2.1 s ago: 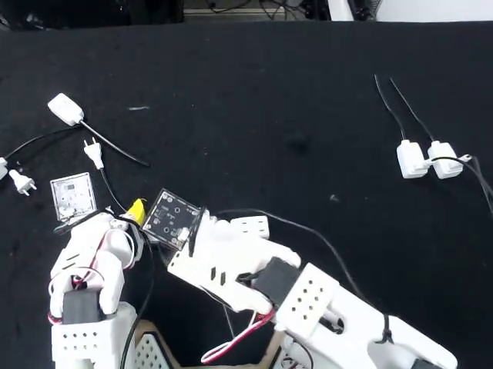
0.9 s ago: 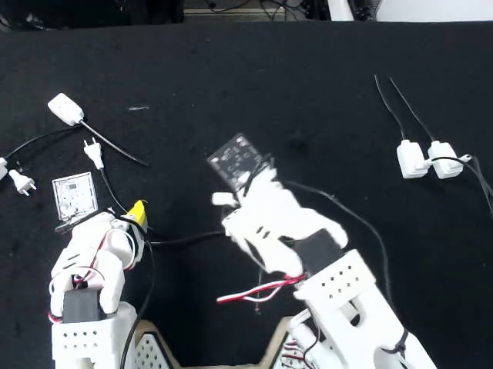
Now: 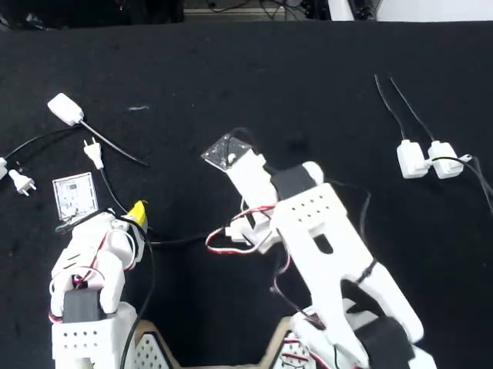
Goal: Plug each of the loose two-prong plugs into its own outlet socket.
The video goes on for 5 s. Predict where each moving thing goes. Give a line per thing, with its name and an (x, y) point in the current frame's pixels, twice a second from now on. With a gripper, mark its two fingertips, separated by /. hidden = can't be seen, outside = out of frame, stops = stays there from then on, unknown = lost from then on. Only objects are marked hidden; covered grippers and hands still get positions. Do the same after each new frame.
white outlet socket with black cord: (249, 228) (247, 219) (247, 215) (246, 211) (243, 203) (240, 197) (240, 197) (240, 197) (240, 199) stops
white two-prong plug with black cord: (259, 222) (257, 214) (265, 211) (274, 207) (273, 203) (271, 200) (271, 200) (271, 200) (267, 198) (268, 188) (260, 178)
left gripper: (141, 201)/(110, 209) (141, 201)/(110, 209) (140, 199)/(109, 206) (139, 196)/(109, 202) (167, 217)/(139, 217) (189, 231)/(163, 228) (187, 223)/(162, 221) (186, 214)/(162, 214) (203, 240)/(180, 234) (182, 241)/(158, 237) (180, 239)/(156, 236)
right gripper: (263, 217)/(254, 227) (261, 210)/(252, 219) (270, 206)/(261, 215) (280, 202)/(270, 211) (278, 198)/(268, 208) (277, 195)/(267, 204) (277, 195)/(267, 204) (277, 195)/(267, 204) (273, 193)/(263, 202) (274, 184)/(263, 192) (266, 175)/(254, 181)

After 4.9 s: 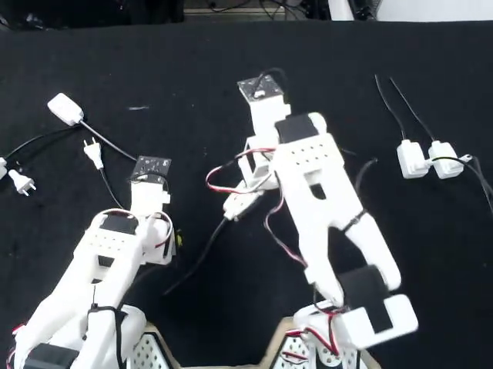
white two-prong plug with black cord: (260, 178) (259, 175) (259, 175) (259, 171) (259, 172) (259, 172) (257, 173) (249, 178) (248, 176) (247, 180) (244, 182)
right gripper: (267, 175)/(254, 181) (265, 172)/(253, 178) (265, 172)/(253, 178) (265, 169)/(253, 175) (265, 170)/(253, 175) (265, 170)/(253, 175) (263, 172)/(251, 175) (255, 176)/(243, 180) (254, 174)/(242, 178) (253, 177)/(241, 182) (250, 179)/(238, 183)

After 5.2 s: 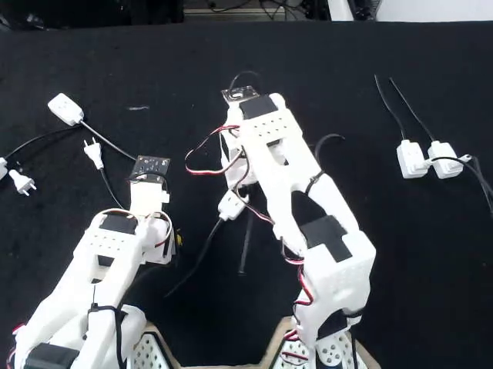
white two-prong plug with black cord: (243, 182) (245, 181) (246, 178) (250, 175) (250, 177) (252, 178) (259, 179) (265, 181) (268, 181) (268, 181) (268, 171)
right gripper: (249, 179)/(236, 184) (250, 178)/(239, 183) (251, 174)/(240, 180) (254, 171)/(243, 177) (255, 172)/(243, 178) (256, 173)/(245, 179) (264, 175)/(252, 181) (271, 176)/(259, 182) (273, 176)/(262, 183) (273, 177)/(262, 183) (273, 167)/(261, 174)

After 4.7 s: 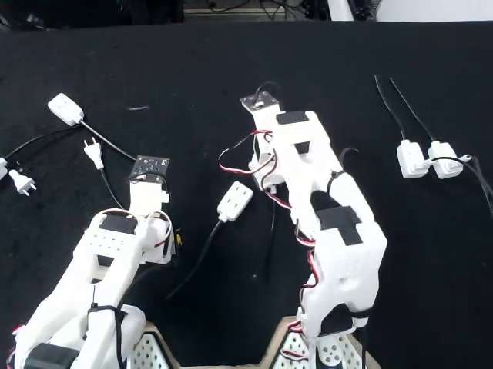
white two-prong plug with black cord: (268, 181) (267, 165) (213, 188) (182, 207) (167, 221) (160, 229) hidden hidden hidden (168, 235) (166, 226)
left gripper: (180, 239)/(156, 236) (180, 239)/(156, 236) (147, 211)/(121, 214) (138, 197)/(109, 202) (144, 194)/(113, 198) (141, 191)/(109, 197) (152, 197)/(123, 196) (156, 197)/(126, 196) (151, 196)/(120, 198) (146, 194)/(114, 197) (145, 193)/(114, 196)
right gripper: (273, 177)/(262, 183) (273, 161)/(261, 168) (217, 183)/(208, 193) (186, 201)/(178, 212) (172, 216)/(164, 228) (165, 223)/(158, 235) (157, 231)/(150, 242) (160, 233)/(154, 244) (167, 234)/(160, 246) (173, 229)/(166, 241) (170, 220)/(163, 232)

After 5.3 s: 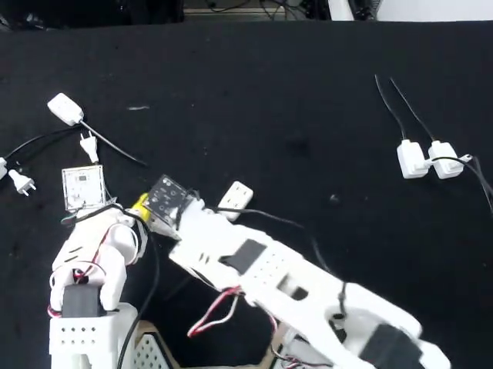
white two-prong plug with black cord: (159, 225) (160, 224) (160, 226) hidden hidden hidden hidden hidden (164, 208) (163, 213) (159, 219)
left gripper: (146, 194)/(115, 198) (109, 194)/(81, 205) (108, 194)/(79, 206) (107, 194)/(79, 206) (101, 195)/(73, 207) (92, 195)/(64, 208) (91, 195)/(63, 208) (91, 195)/(62, 208) (109, 193)/(80, 205) (132, 193)/(101, 199) (144, 192)/(112, 196)
right gripper: (163, 220)/(156, 231) (165, 219)/(157, 230) (165, 221)/(157, 231) (165, 225)/(157, 235) (161, 229)/(153, 239) (155, 229)/(147, 239) (156, 230)/(148, 240) (158, 229)/(150, 239) (165, 213)/(157, 224) (168, 208)/(160, 219) (163, 213)/(156, 225)

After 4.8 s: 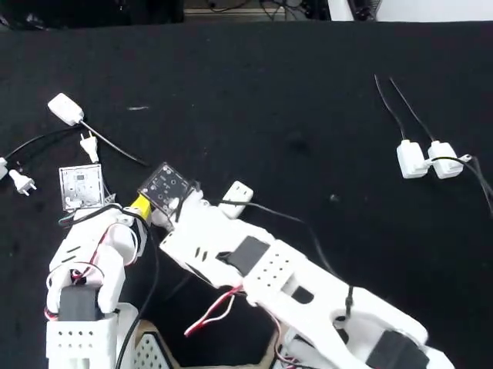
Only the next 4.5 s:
white two-prong plug with black cord: (161, 218) (157, 221) (191, 217) (262, 203) (293, 201) (301, 197) hidden hidden hidden (318, 181)
left gripper: (144, 193)/(113, 195) (143, 192)/(111, 196) (138, 193)/(107, 199) (128, 194)/(98, 204) stops
right gripper: (166, 213)/(159, 224) (162, 216)/(155, 227) (196, 212)/(188, 223) (268, 198)/(259, 208) (299, 197)/(289, 207) (306, 193)/(297, 203) (310, 189)/(301, 199) (315, 185)/(306, 195) (317, 183)/(307, 192) (324, 178)/(314, 188)

